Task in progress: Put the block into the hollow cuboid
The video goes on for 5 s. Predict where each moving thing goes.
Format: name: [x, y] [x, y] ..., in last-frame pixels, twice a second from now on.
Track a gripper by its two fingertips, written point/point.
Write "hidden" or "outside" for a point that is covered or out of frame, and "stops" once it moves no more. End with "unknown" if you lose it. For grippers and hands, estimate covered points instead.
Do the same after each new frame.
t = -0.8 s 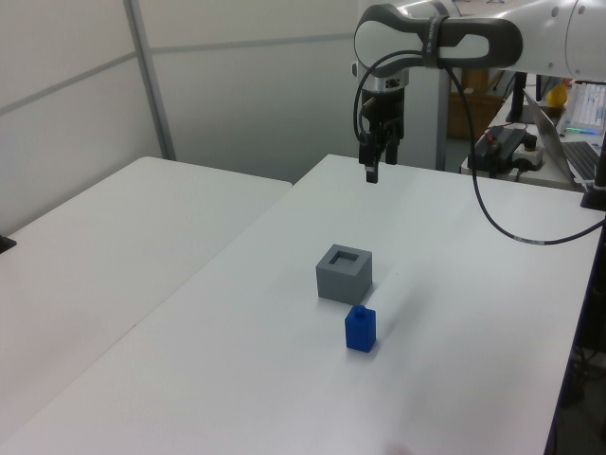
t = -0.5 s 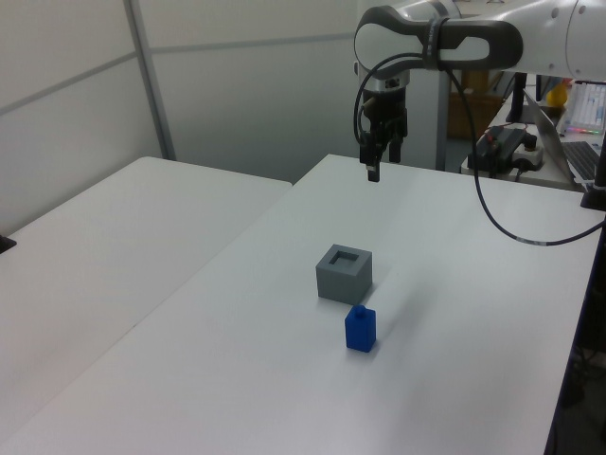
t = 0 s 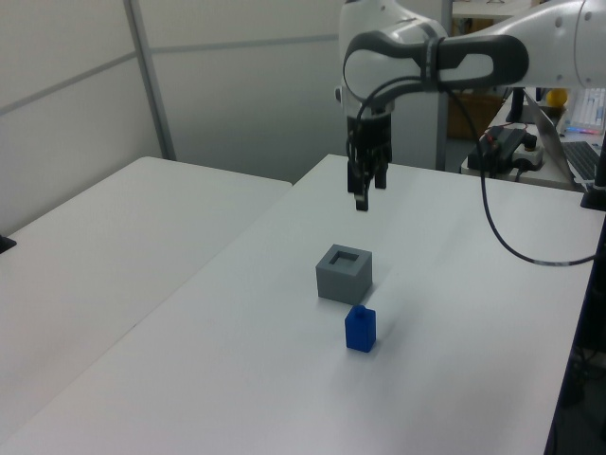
blue block: [361, 329] [361, 329] [361, 329] [361, 329] [361, 329] [360, 330] [358, 331] [347, 270] [349, 243] stops
gripper: [381, 189]/[363, 210] [385, 231]/[372, 254] [372, 273]/[360, 299] [352, 296]/[342, 324] [370, 299]/[362, 328] [372, 306]/[367, 329] [370, 315]/[366, 331] [349, 256]/[343, 271] [369, 224]/[363, 237] [364, 230]/[359, 244] [362, 232]/[357, 245]

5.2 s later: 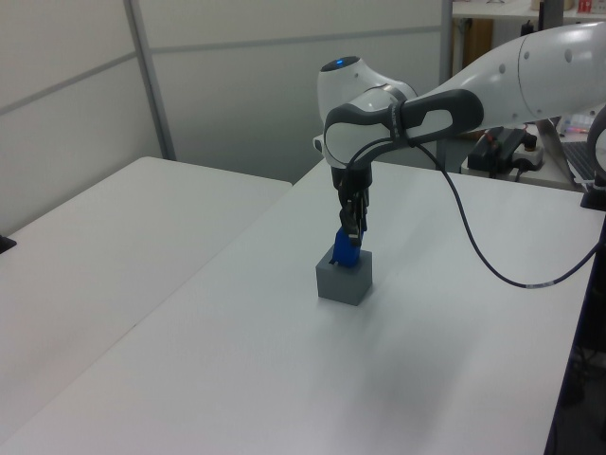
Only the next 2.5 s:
blue block: [347, 246] [339, 250] [336, 256] stops
gripper: [362, 232]/[357, 245] [358, 225]/[349, 248] [353, 195]/[341, 216] [373, 178]/[360, 197] [383, 169]/[370, 188] [389, 159]/[377, 179]

